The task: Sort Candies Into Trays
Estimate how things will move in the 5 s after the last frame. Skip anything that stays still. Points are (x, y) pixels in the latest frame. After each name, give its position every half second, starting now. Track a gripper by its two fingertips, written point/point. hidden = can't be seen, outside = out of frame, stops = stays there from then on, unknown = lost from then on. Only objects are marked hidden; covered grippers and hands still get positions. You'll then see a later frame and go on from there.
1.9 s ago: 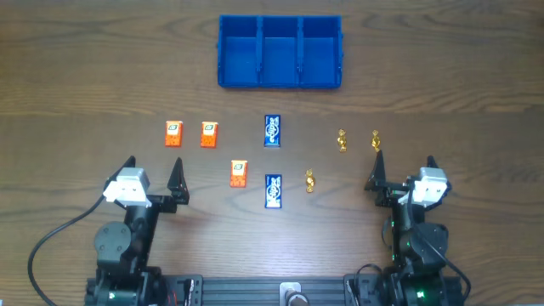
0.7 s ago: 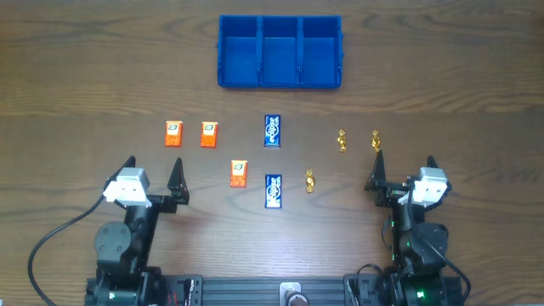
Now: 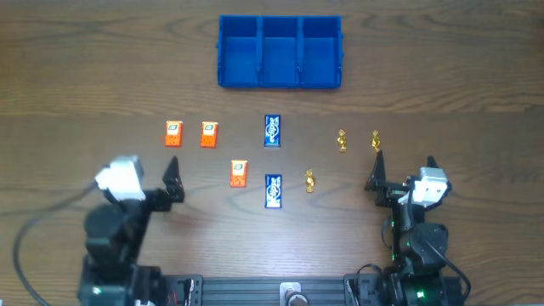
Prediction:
orange Tic Tac box: (173, 133) (173, 133) (173, 133) hidden hidden hidden hidden hidden (242, 66) stops
robot's left gripper: (135, 150)/(180, 153) (138, 98)/(182, 101) (160, 121)/(195, 125) (163, 123)/(196, 127) (168, 125)/(185, 127) (173, 125)/(185, 125) (211, 6)/(227, 7) (237, 29)/(250, 30) (234, 27)/(254, 28) (210, 21)/(245, 23) (203, 124)/(233, 126)

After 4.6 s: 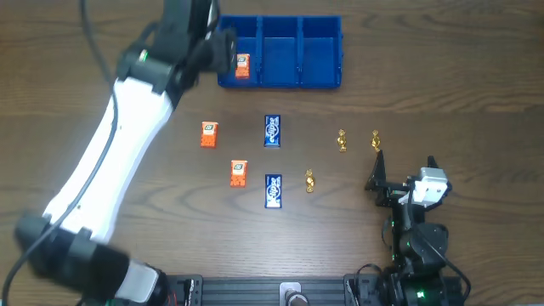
orange Tic Tac box: (209, 134) hidden hidden hidden hidden (203, 47) hidden hidden (241, 67) stops
robot's left gripper: (201, 38)/(239, 40) (203, 128)/(233, 130) (202, 130)/(230, 132) (212, 129)/(223, 129) (207, 104)/(220, 104) (208, 31)/(223, 30) (236, 21)/(249, 21) (233, 35)/(255, 36) (232, 38)/(268, 41) (227, 156)/(262, 160) (226, 165)/(260, 167)

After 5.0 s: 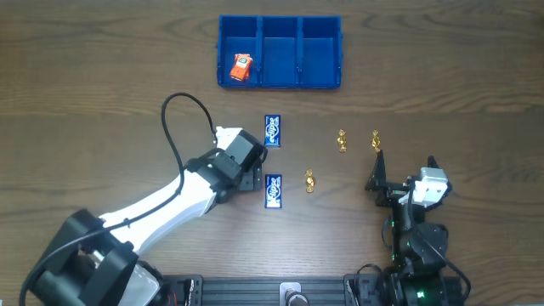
robot's left gripper: (226, 165)/(260, 167) (232, 170)/(260, 171) (242, 168)/(254, 169) (241, 151)/(253, 151) (223, 5)/(239, 4) (237, 34)/(250, 34) (230, 35)/(259, 36) outside (35, 73)/(107, 71) (110, 141)/(162, 147) (131, 151)/(176, 156)

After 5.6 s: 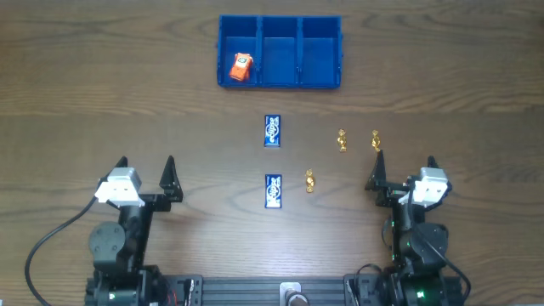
blue Eclipse gum pack: (273, 191) (273, 191) (273, 191) (273, 191) (273, 191) (273, 191) (272, 191) (272, 190) (280, 181) hidden hidden
robot's right gripper: (382, 151)/(428, 156) (381, 152)/(427, 155) (353, 151)/(397, 143) (281, 154)/(318, 146) (258, 202)/(298, 198) (254, 200)/(292, 197) (257, 196)/(286, 195) (266, 195)/(277, 195) (268, 162)/(280, 161) (281, 27)/(295, 29) (272, 47)/(284, 48)

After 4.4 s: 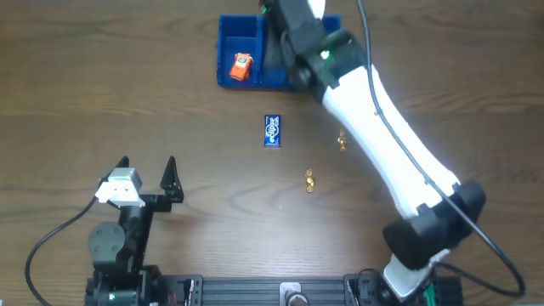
blue Eclipse gum pack: (272, 131) (272, 131) (272, 131) (272, 131) (272, 131) (272, 131) (272, 131) hidden hidden hidden (270, 66)
robot's right gripper: (282, 33)/(296, 36) (272, 49)/(284, 50) (263, 44)/(293, 45) (263, 67)/(301, 66) (254, 130)/(290, 129) (260, 139)/(289, 140) (268, 138)/(278, 139) (261, 108)/(274, 109) (279, 35)/(292, 36) (280, 51)/(292, 52) (269, 51)/(298, 53)

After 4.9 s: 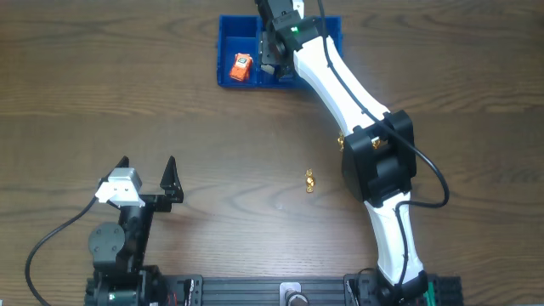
gold-wrapped candy: (310, 180) (310, 180) (310, 180) (310, 180) (310, 180) (310, 180) hidden hidden hidden hidden (323, 62)
robot's right gripper: (270, 50)/(299, 52) (278, 48)/(317, 51) (300, 174)/(336, 174) (296, 184)/(327, 184) (300, 180)/(324, 181) (308, 180)/(315, 180) (310, 159)/(317, 159) (316, 36)/(324, 36) (313, 52)/(330, 52) (323, 55)/(354, 55) (327, 145)/(353, 145)

